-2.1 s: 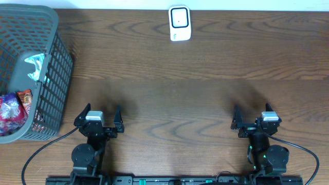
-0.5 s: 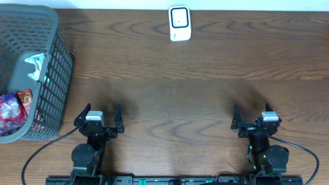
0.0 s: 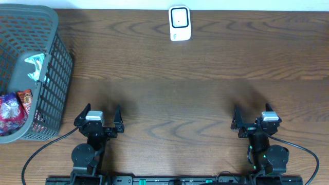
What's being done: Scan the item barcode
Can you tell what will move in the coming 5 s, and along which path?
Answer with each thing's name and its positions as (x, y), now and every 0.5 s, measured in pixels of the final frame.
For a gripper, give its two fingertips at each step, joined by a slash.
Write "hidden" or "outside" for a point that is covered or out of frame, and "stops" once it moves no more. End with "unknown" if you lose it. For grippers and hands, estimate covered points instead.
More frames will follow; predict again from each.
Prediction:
robot's left gripper: (91, 104)/(118, 106) (91, 104)/(118, 106) (91, 104)/(118, 106) (91, 104)/(118, 106) (96, 105)/(121, 105) (113, 102)/(123, 104) (93, 89)/(106, 97) (42, 27)/(73, 13) outside outside outside

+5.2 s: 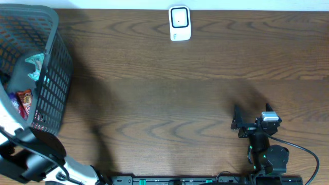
purple and red bag: (8, 113) (8, 113) (8, 113) (8, 113) (3, 95) (13, 52) (12, 49) (10, 73) (19, 92) (25, 104) (26, 105)
robot's left gripper: outside outside outside outside outside outside outside outside (0, 107)/(1, 106) (2, 108)/(3, 107) (4, 110)/(5, 108)

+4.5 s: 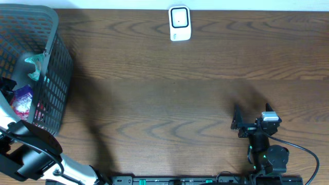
purple and red bag: (25, 104) (26, 105) (31, 107) (34, 108) (32, 108) (30, 109) stops
small orange tissue pack: hidden hidden hidden hidden hidden hidden (11, 75) (45, 38) (109, 47) (153, 60) (166, 79)
robot's left gripper: (2, 108)/(3, 107) (4, 110)/(5, 108) (13, 117)/(15, 115) (13, 115)/(14, 114) (11, 116)/(14, 113) (12, 115)/(13, 114) outside (62, 22)/(63, 21) (130, 37)/(131, 37) (162, 58)/(163, 58) (176, 75)/(183, 77)

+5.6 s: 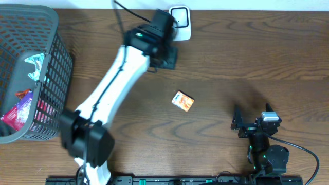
small orange tissue pack: (183, 101) (183, 101) (183, 101) (183, 101) (183, 101) hidden hidden hidden (163, 75) (163, 75) hidden
robot's left gripper: (159, 58)/(171, 60) (114, 44)/(126, 43) (142, 75)/(143, 75) (162, 102)/(163, 102) (180, 116)/(181, 116) (185, 110)/(186, 110) (185, 99)/(186, 99) (169, 78)/(170, 78) (160, 64)/(164, 64) (144, 69)/(147, 69) (161, 78)/(164, 78)

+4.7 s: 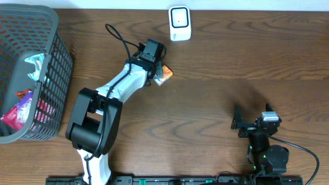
robot's left gripper: (151, 71)/(154, 71) (167, 81)/(170, 81) (173, 73)/(176, 73) (150, 70)/(155, 70) (134, 46)/(150, 45) (56, 28)/(83, 19) outside/(20, 40) outside/(4, 81) (8, 115)/(29, 99) (25, 118)/(44, 103) (34, 117)/(38, 114)

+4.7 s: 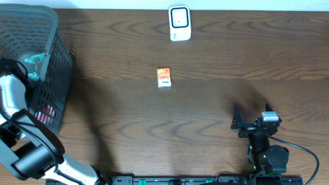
purple and red bag: (29, 115) (28, 117) (28, 114) (28, 114) (28, 115) (27, 117) (21, 92) (76, 64) (141, 39) (184, 60) (186, 64)
red-orange snack bar: hidden hidden (30, 112) hidden hidden hidden (27, 119) stops
robot's left gripper: (27, 120)/(45, 107) (35, 116)/(36, 115) (11, 82)/(12, 81) (16, 98)/(33, 77) (25, 121)/(43, 105) (35, 120)/(37, 119) (15, 79)/(17, 77) (30, 29)/(32, 27) (150, 39)/(152, 39) (190, 60)/(192, 60) (189, 65)/(193, 65)

